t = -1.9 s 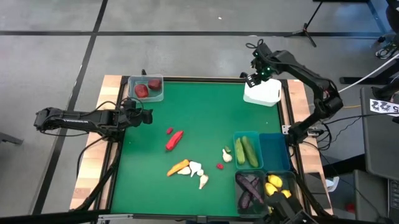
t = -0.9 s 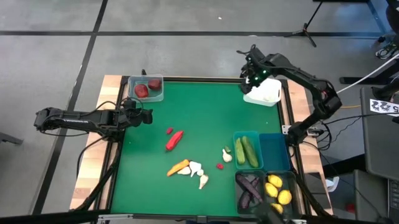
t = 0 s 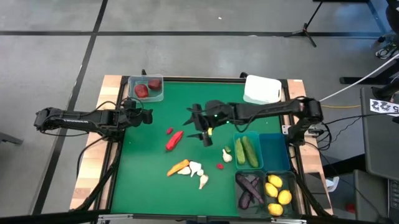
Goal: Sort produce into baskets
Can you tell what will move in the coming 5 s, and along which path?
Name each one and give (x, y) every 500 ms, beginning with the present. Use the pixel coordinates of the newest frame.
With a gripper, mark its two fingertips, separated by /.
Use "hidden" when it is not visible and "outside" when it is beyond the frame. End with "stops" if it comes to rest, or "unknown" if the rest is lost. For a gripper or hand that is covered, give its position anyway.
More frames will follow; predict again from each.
large red chili pepper: (174, 141) (174, 141) (174, 141) (175, 141) (175, 142) (183, 133) (201, 128) (232, 127) (264, 126) (270, 141) (274, 148)
robot's right gripper: (187, 136)/(184, 125) (175, 140)/(171, 131) (176, 145)/(171, 136) (177, 146)/(173, 138) (177, 144)/(176, 140) (179, 140)/(178, 136) (201, 123)/(200, 118) (240, 115)/(243, 110) (261, 127)/(266, 125) (267, 147)/(272, 145) (271, 150)/(276, 149)

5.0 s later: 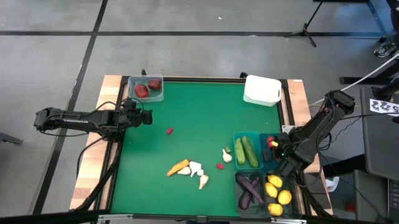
large red chili pepper: (274, 148) (272, 152) (273, 156) stops
robot's right gripper: (271, 150)/(276, 149) (269, 153)/(276, 150) (267, 153)/(275, 150) (248, 140)/(255, 133) (231, 138)/(233, 129) (224, 144)/(224, 135) (225, 145)/(225, 136) (225, 149)/(226, 137) (225, 149)/(227, 138) (228, 152)/(230, 141) (229, 147)/(230, 143)

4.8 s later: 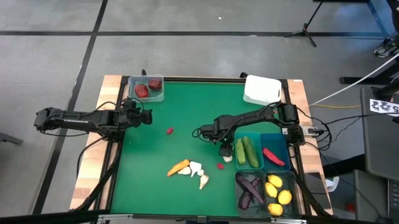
robot's right gripper: (228, 150)/(230, 142) (225, 144)/(225, 143) (230, 143)/(230, 140) (232, 142)/(232, 142) (230, 144)/(230, 144) (233, 145)/(233, 144) (224, 146)/(224, 146) (226, 140)/(226, 140) (231, 146)/(231, 146) (210, 137)/(210, 137) (213, 150)/(213, 145)

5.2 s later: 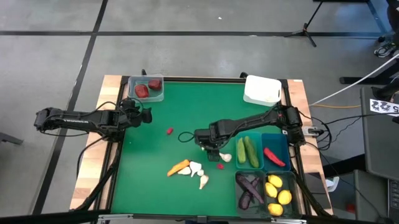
robot's right gripper: (210, 151)/(211, 141) (210, 148)/(214, 137) (213, 149)/(215, 140) (213, 147)/(214, 143) (221, 145)/(221, 143) (241, 138)/(242, 135) (266, 143)/(268, 141) (269, 145)/(271, 143) (267, 147)/(269, 145) (271, 146)/(272, 144) (271, 147)/(271, 145)

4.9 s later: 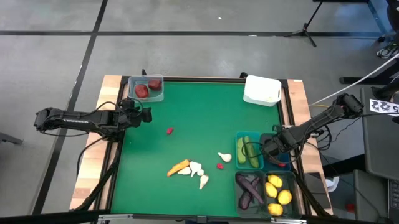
robot's right gripper: (271, 147)/(271, 145) (268, 151)/(269, 144) (262, 146)/(263, 139) (239, 150)/(239, 142) (223, 156)/(222, 149) (220, 158)/(220, 147) (220, 157)/(221, 147) (220, 156)/(221, 146) (221, 154)/(222, 145) (220, 150)/(220, 147) (225, 151)/(226, 147)

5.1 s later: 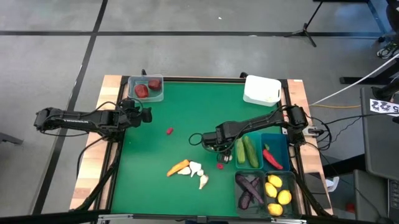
white garlic bulb: (227, 157) (228, 157) (229, 157) (229, 156) (229, 149) (229, 142) (234, 123) (243, 102) (252, 91) stops
robot's right gripper: (226, 152)/(227, 145) (223, 154)/(228, 145) (224, 152)/(227, 148) (223, 150)/(223, 150) (215, 148)/(215, 148) (218, 140)/(218, 140) (222, 118)/(222, 118) (235, 96)/(235, 96) (248, 81)/(248, 81) (251, 83)/(251, 83) (253, 83)/(253, 83)

